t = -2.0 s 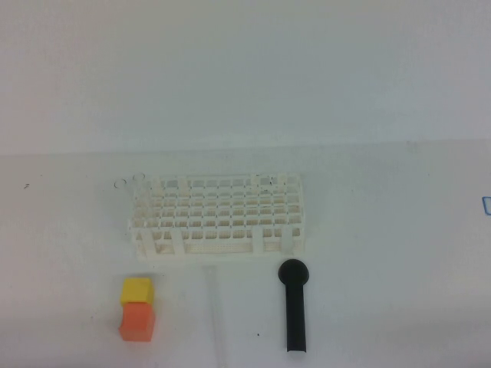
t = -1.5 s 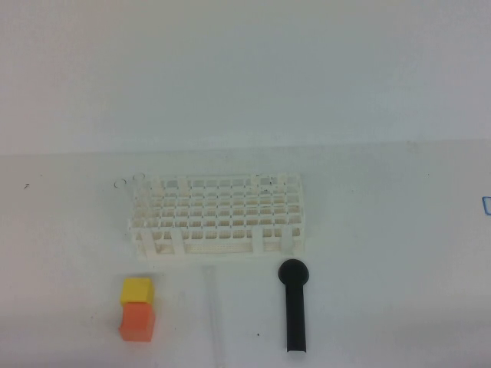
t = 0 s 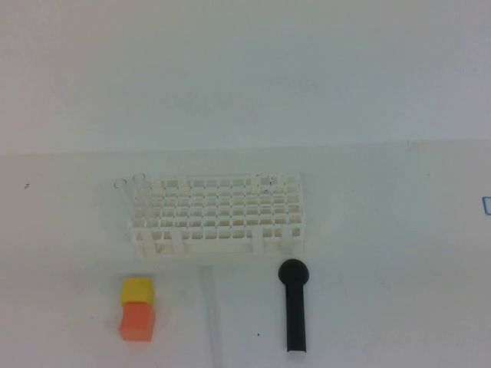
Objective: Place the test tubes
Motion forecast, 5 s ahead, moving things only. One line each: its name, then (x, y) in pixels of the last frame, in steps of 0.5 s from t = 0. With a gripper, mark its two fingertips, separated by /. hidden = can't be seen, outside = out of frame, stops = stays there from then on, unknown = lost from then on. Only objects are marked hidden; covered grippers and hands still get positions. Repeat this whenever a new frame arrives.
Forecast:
clear glass test tube: (211, 320) (211, 320) (211, 320) (212, 320) (213, 320) (213, 319) (214, 305) (214, 284) (183, 159) (112, 181) (110, 201)
left gripper: outside outside (156, 312)/(156, 327) (221, 325)/(230, 337) (200, 338)/(231, 343) (202, 348)/(225, 351) (207, 336)/(222, 338) (208, 315)/(224, 316) (176, 202)/(196, 205) (133, 225)/(158, 237) (132, 243)/(158, 256)

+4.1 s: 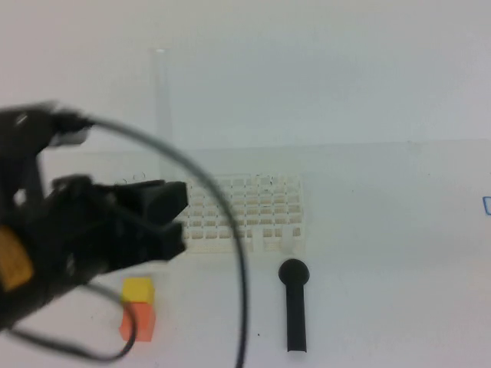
clear glass test tube: (164, 138) (99, 192) (113, 203) (128, 214) (142, 225) (141, 225) (141, 225) (175, 176) (225, 120) (239, 106) (244, 103)
left gripper: (161, 186)/(183, 189) (126, 235)/(152, 248) (133, 244)/(160, 258) (141, 253)/(168, 268) (149, 262)/(176, 278) (145, 258)/(176, 278) (141, 253)/(176, 277) (146, 267)/(180, 293) (76, 272)/(92, 287) outside outside
right gripper: outside outside outside outside (84, 216)/(106, 152) (86, 204)/(102, 156) (88, 193)/(98, 161) (127, 139)/(139, 115) (180, 68)/(197, 46) (194, 51)/(212, 29) (199, 48)/(217, 27)

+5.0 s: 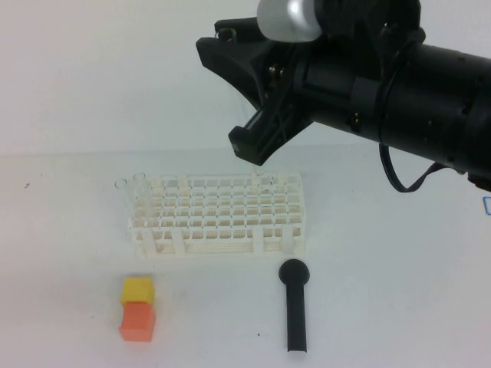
clear glass test tube: (244, 103) (245, 104) (264, 110) (232, 133) (202, 152) (172, 171) (163, 186) (160, 198) (160, 200) (161, 203) (162, 206)
right gripper: (199, 48)/(217, 27) (200, 48)/(218, 27) (224, 61)/(241, 43) (206, 83)/(223, 73) (175, 107)/(192, 97) (144, 130)/(160, 121) (137, 149)/(153, 141) (136, 165)/(151, 156) (136, 167)/(151, 158) (139, 172)/(153, 162) (142, 176)/(156, 167)

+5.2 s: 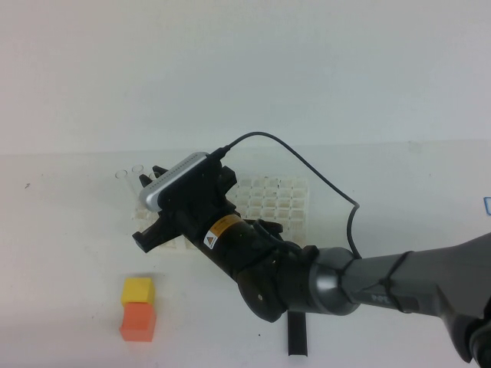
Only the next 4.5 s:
right gripper: (143, 178)/(156, 169) (144, 199)/(167, 184) (136, 144)/(161, 127) (210, 130)/(229, 123) (313, 91)/(326, 83) (374, 67)/(384, 59) outside outside outside outside

